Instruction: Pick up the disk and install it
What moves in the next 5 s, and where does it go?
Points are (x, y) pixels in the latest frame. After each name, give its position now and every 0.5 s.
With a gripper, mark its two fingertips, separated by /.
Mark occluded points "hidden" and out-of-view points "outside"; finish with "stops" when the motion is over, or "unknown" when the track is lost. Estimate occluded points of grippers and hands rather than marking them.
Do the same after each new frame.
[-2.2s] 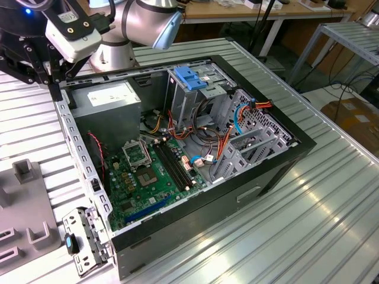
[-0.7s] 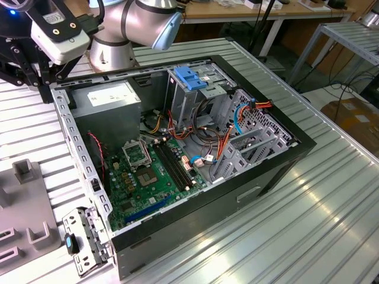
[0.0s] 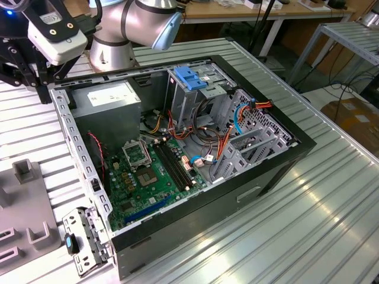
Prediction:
gripper: (50, 105)/(50, 105) (49, 105)/(48, 105) (47, 105)/(47, 105) (45, 106)/(45, 106) (44, 106)/(44, 106) (42, 107)/(42, 107) (40, 107)/(39, 107) (38, 107)/(38, 108) (29, 109)/(29, 110) (7, 113)/(6, 113) outside

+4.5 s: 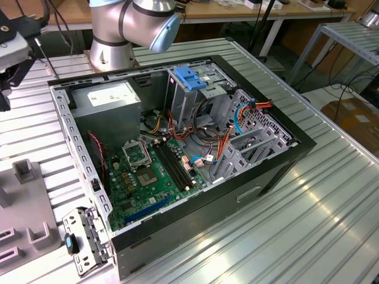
gripper: (7, 113)/(6, 113) outside outside outside outside outside outside stops

